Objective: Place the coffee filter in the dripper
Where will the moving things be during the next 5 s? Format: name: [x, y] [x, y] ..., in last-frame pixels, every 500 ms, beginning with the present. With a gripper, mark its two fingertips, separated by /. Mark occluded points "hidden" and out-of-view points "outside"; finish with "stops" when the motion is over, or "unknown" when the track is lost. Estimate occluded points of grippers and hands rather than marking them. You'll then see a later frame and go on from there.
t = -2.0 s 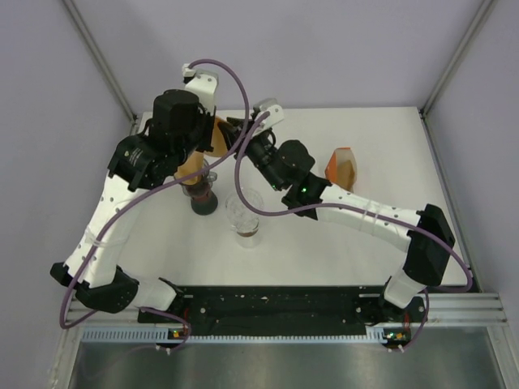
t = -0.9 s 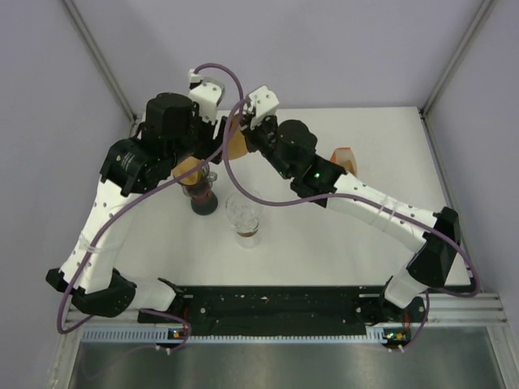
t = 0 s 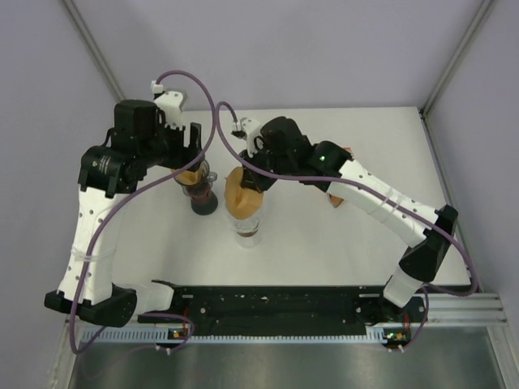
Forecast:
brown paper coffee filter: [243, 194] [241, 203] [241, 202] [239, 202] [237, 202] [234, 202] [236, 200] [236, 199] [234, 198] stops
robot's left gripper: [176, 150]/[203, 156] [181, 160]/[206, 165] [182, 161]/[207, 165] [197, 187]/[216, 187] [200, 196]/[218, 193] [207, 200]/[220, 193] [214, 203]/[222, 197] [216, 199]/[221, 196] [208, 197]/[216, 193] [212, 196]/[214, 195] [213, 195]/[215, 194]
robot's right gripper: [241, 185]/[241, 185] [243, 196]/[249, 191] [239, 178]/[243, 172] [238, 203]/[238, 203] [240, 212]/[240, 212] [236, 211]/[236, 211] [240, 206]/[240, 206] [239, 206]/[239, 206] [234, 205]/[234, 205] [233, 204]/[233, 204] [234, 196]/[235, 195]

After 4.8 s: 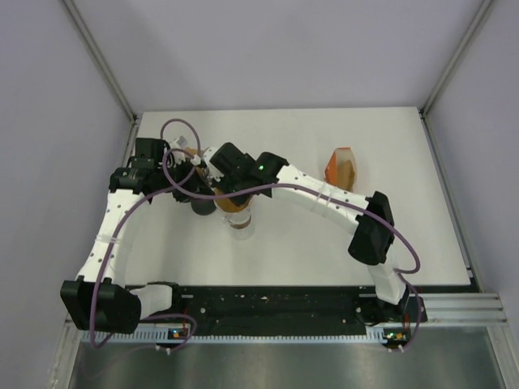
robot's left gripper: [213, 196]/[214, 195] [211, 195]/[216, 193] [203, 187]/[216, 183] [164, 161]/[183, 162] [183, 159]/[183, 159] [197, 168]/[197, 168] [201, 178]/[201, 178] [199, 177]/[201, 178] [192, 166]/[197, 168] [179, 151]/[193, 156] [150, 151]/[168, 151]
robot's right gripper: [233, 199]/[234, 198] [235, 182]/[236, 180] [245, 174]/[253, 166] [309, 155]/[339, 144] [330, 167]/[361, 159] [329, 168]/[360, 160] [326, 172]/[356, 164] [326, 173]/[355, 165] [322, 175]/[351, 166] [278, 150]/[303, 134] [202, 154]/[218, 134]

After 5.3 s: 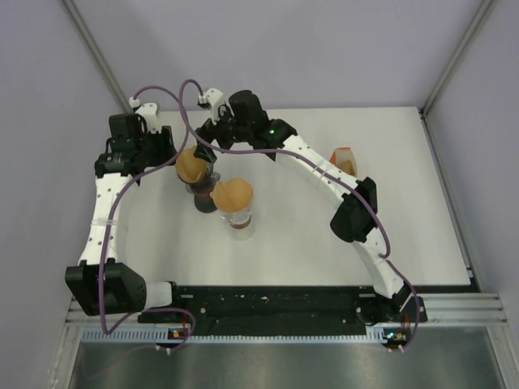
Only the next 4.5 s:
robot's left gripper: [161, 155]/[176, 155] [170, 159]/[181, 159] [175, 164]/[184, 164] [178, 167]/[184, 166] [179, 168]/[185, 167] [177, 169]/[185, 169] [174, 168]/[186, 168] [151, 150]/[174, 150] [113, 165]/[142, 155] [123, 198]/[149, 187]
robot's right gripper: [194, 156]/[210, 135] [196, 162]/[210, 142] [201, 171]/[210, 158] [200, 163]/[202, 160] [199, 162]/[200, 161] [196, 175]/[208, 157] [194, 164]/[210, 141] [256, 134]/[280, 114] [383, 150]/[418, 151] [376, 185]/[406, 190]

